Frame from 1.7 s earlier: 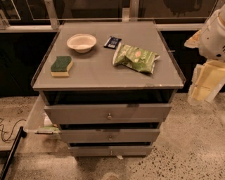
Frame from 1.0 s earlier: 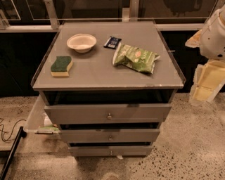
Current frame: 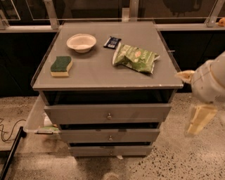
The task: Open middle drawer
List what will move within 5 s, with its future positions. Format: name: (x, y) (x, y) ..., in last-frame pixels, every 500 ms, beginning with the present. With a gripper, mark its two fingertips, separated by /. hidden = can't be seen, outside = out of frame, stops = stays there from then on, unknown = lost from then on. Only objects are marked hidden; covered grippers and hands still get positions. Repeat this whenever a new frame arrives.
robot gripper: (175, 75)/(188, 135) (170, 88)/(185, 145) (165, 102)/(178, 157) (160, 115)/(168, 166) (155, 118)/(161, 165) (152, 118)/(157, 163) (149, 120)/(153, 164) (146, 122)/(147, 165) (142, 124)/(143, 165) (141, 125)/(142, 166) (139, 125)/(141, 164)

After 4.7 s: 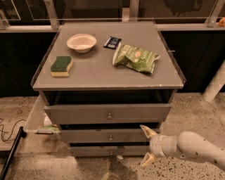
robot gripper: (140, 126)/(142, 166) (139, 125)/(140, 164) (137, 125)/(138, 161) (136, 124)/(136, 159) (136, 123)/(135, 155) (137, 122)/(135, 152) (137, 122)/(135, 150) (136, 123)/(134, 145) (135, 126)/(133, 141) (135, 128)/(133, 140) (135, 130)/(134, 141)

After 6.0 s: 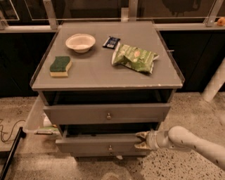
gray drawer with metal knob: (108, 139) (108, 140) (108, 140) (108, 140) (108, 141) (108, 142) (107, 144) (107, 146) stops
robot gripper: (135, 134)/(134, 146) (136, 136)/(135, 147) (136, 136)/(135, 147) (138, 132)/(138, 157) (140, 132)/(138, 155) (140, 140)/(138, 155) (140, 145)/(139, 157) (140, 148)/(139, 160) (141, 150)/(140, 162) stops

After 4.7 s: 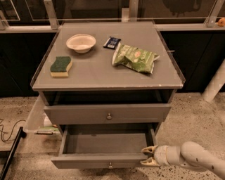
robot gripper: (141, 151)/(140, 162) (141, 151)/(140, 162) (142, 146)/(141, 168) (143, 144)/(142, 172) (142, 154)/(140, 167) (142, 155)/(141, 167) (142, 156)/(141, 168) (143, 156)/(142, 168) (143, 156)/(142, 169) (144, 155)/(142, 174) (147, 149)/(148, 179)

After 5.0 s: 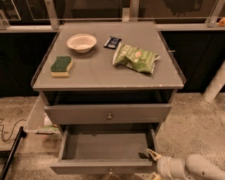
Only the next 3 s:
gray drawer with metal knob: (107, 150) (107, 151) (107, 153) (107, 154) stops
robot gripper: (147, 149)/(148, 179) (147, 153)/(145, 177) (146, 161)/(144, 174) (147, 163)/(145, 176) (147, 164)/(145, 177) stops

